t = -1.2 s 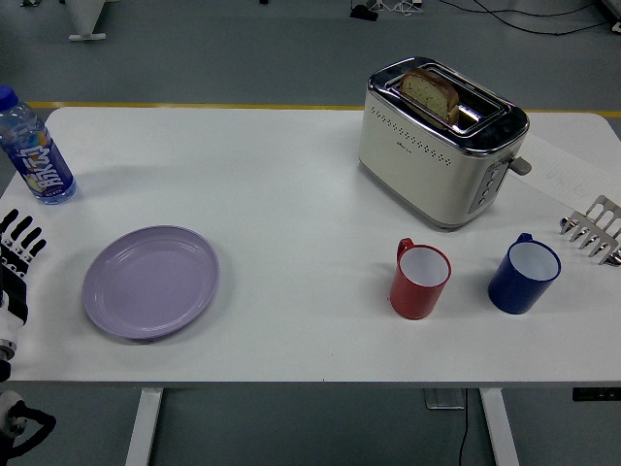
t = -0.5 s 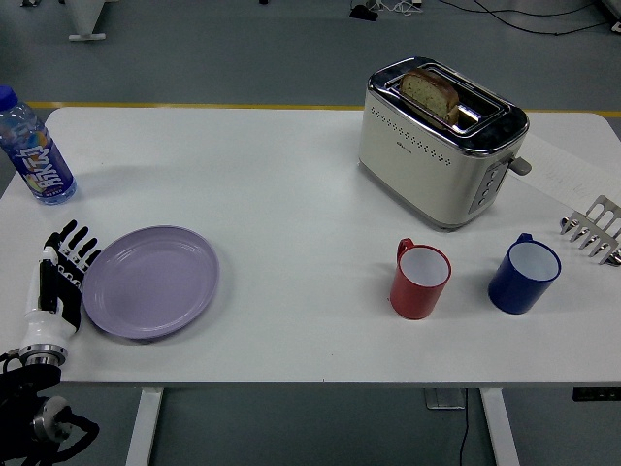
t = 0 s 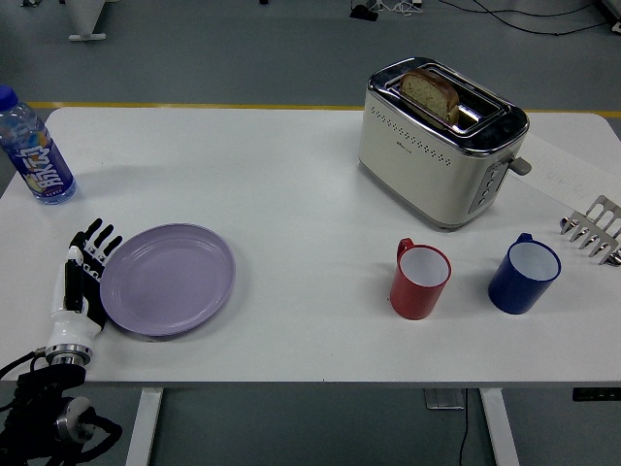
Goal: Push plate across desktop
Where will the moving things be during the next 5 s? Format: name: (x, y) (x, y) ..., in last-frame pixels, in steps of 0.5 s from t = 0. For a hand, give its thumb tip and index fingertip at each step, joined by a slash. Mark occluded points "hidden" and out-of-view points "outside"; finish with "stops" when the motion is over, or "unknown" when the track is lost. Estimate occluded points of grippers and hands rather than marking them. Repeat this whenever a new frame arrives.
purple plate: (168, 280) (201, 281) (224, 282) (256, 293) (288, 307) (302, 315) stops
black and white robot hand: (78, 237)/(100, 220) (109, 231)/(133, 213) (133, 230)/(157, 213) (165, 233)/(192, 217) (196, 238)/(225, 222) (207, 241)/(237, 225) (176, 226)/(207, 209) (78, 188)/(120, 177) (25, 175)/(58, 174) (0, 171)/(9, 182) (0, 180)/(4, 174)

